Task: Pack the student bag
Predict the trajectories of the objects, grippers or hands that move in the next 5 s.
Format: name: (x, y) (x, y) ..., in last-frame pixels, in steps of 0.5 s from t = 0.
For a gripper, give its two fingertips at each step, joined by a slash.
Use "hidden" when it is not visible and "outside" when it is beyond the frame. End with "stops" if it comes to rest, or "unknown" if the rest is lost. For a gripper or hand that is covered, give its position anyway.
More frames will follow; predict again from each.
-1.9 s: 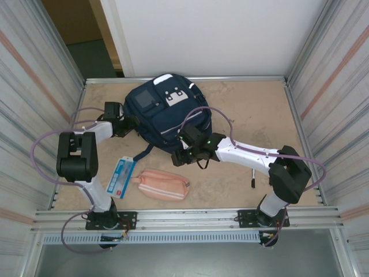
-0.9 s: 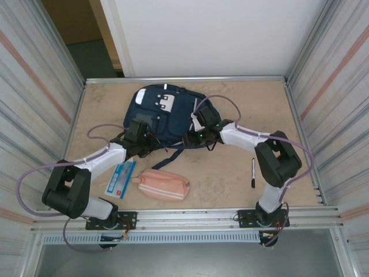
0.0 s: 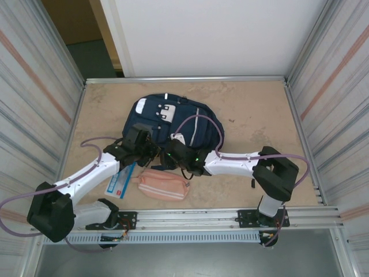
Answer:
navy blue backpack: (172, 123) (171, 123) (170, 125) (169, 125) (187, 125) (194, 125) (192, 125) (190, 125) (189, 122) stops
robot's left gripper: (146, 147)/(146, 147) (146, 146)/(146, 146) (140, 146)/(140, 146) (127, 142)/(127, 142) (138, 123)/(145, 116) (140, 147)/(151, 136) (149, 142)/(149, 142) (142, 137)/(142, 137) (136, 140)/(144, 131) (143, 157)/(151, 148) (141, 147)/(141, 146)
robot's right gripper: (163, 155)/(173, 154) (166, 154)/(168, 154) (170, 159)/(171, 159) (195, 158)/(195, 158) (190, 158)/(190, 158) (176, 157)/(176, 157) (173, 157)/(173, 157) (201, 162)/(201, 162) (186, 157)/(187, 157) (166, 162)/(166, 162) (188, 158)/(188, 158)

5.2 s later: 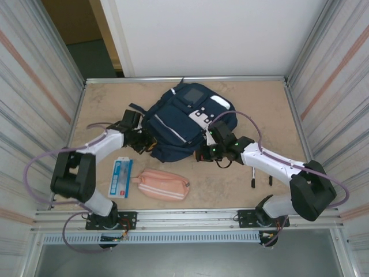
navy blue backpack: (189, 121) (199, 123) (198, 127) (198, 127) (199, 128) (199, 130) stops
robot's left gripper: (142, 143)/(142, 142) (143, 142)/(152, 133) (151, 151)/(158, 144) (151, 146)/(151, 145) (153, 149)/(156, 147) (144, 142)/(158, 135) (135, 145)/(148, 137) (140, 151)/(149, 146) (145, 153)/(148, 151) (148, 154)/(150, 152) (151, 154)/(152, 153)
robot's right gripper: (196, 156)/(196, 156) (188, 159)/(188, 159) (175, 161)/(176, 161) (187, 163)/(187, 163) (202, 163)/(204, 163) (213, 149)/(223, 149) (207, 152)/(218, 152) (201, 157)/(211, 157) (204, 155)/(215, 155) (203, 157)/(212, 158) (203, 157)/(206, 157)

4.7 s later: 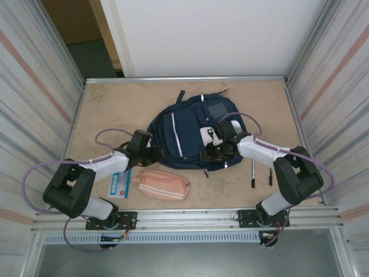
robot's left gripper: (149, 153)/(151, 152) (153, 155)/(155, 154) (157, 158)/(158, 157) (158, 158)/(159, 157) (158, 158)/(160, 157) (158, 158)/(160, 157) (158, 158)/(160, 157) (159, 158)/(161, 157) (159, 158)/(161, 157) (160, 157)/(162, 156) (160, 152)/(162, 151)
robot's right gripper: (203, 157)/(210, 158) (203, 157)/(205, 157) (203, 157)/(208, 156) (206, 154)/(213, 154) (208, 156)/(210, 155) (207, 155)/(207, 154) (208, 152)/(212, 151) (209, 156)/(215, 155) (205, 160)/(210, 159) (209, 153)/(211, 153) (207, 151)/(207, 151)

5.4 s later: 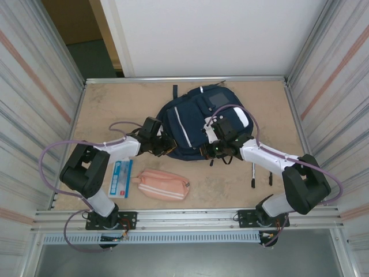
robot's left gripper: (163, 144)/(165, 143) (161, 150)/(164, 148) (158, 158)/(161, 156) (158, 159)/(162, 156) (168, 148)/(173, 145) (177, 150)/(183, 147) (178, 150)/(185, 148) (178, 151)/(185, 149) (181, 151)/(187, 148) (179, 148)/(186, 144) (174, 145)/(182, 141)
robot's right gripper: (202, 150)/(203, 150) (208, 144)/(213, 143) (206, 146)/(211, 145) (206, 144)/(207, 144) (202, 148)/(202, 148) (194, 152)/(195, 151) (200, 145)/(205, 142) (209, 144)/(213, 144) (198, 152)/(201, 153) (198, 151)/(199, 152) (196, 151)/(197, 151)

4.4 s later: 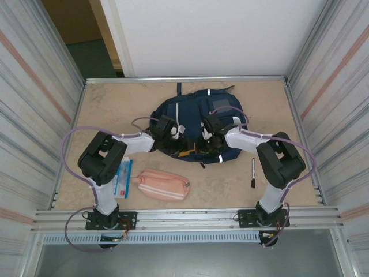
robot's left gripper: (180, 148)/(187, 145) (177, 146)/(184, 142) (174, 144)/(181, 141) (182, 145)/(185, 144) (184, 145)/(184, 145) (182, 143)/(182, 143) (170, 140)/(170, 140) (154, 142)/(154, 142) (176, 138)/(176, 138) (176, 148)/(180, 148) (152, 149)/(160, 147)
robot's right gripper: (198, 152)/(200, 152) (196, 151)/(198, 151) (196, 150)/(198, 150) (196, 150)/(197, 150) (195, 150)/(197, 150) (205, 144)/(213, 145) (210, 157)/(218, 160) (218, 148)/(225, 152) (198, 151)/(207, 151) (202, 145)/(211, 149) (193, 155)/(203, 159)

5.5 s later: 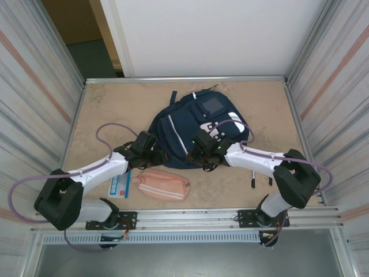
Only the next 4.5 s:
robot's left gripper: (143, 155)/(151, 153) (138, 158)/(147, 154) (136, 158)/(145, 154) (136, 151)/(147, 146) (144, 149)/(154, 144) (151, 153)/(160, 149) (153, 151)/(162, 147) (167, 149)/(177, 147) (174, 150)/(186, 150) (179, 150)/(185, 150)
robot's right gripper: (190, 158)/(197, 161) (186, 161)/(192, 162) (187, 161)/(189, 161) (188, 151)/(189, 151) (192, 145)/(192, 145) (182, 168)/(182, 168) (174, 160)/(179, 162) (214, 129)/(222, 130) (218, 135)/(227, 137) (219, 136)/(228, 138)

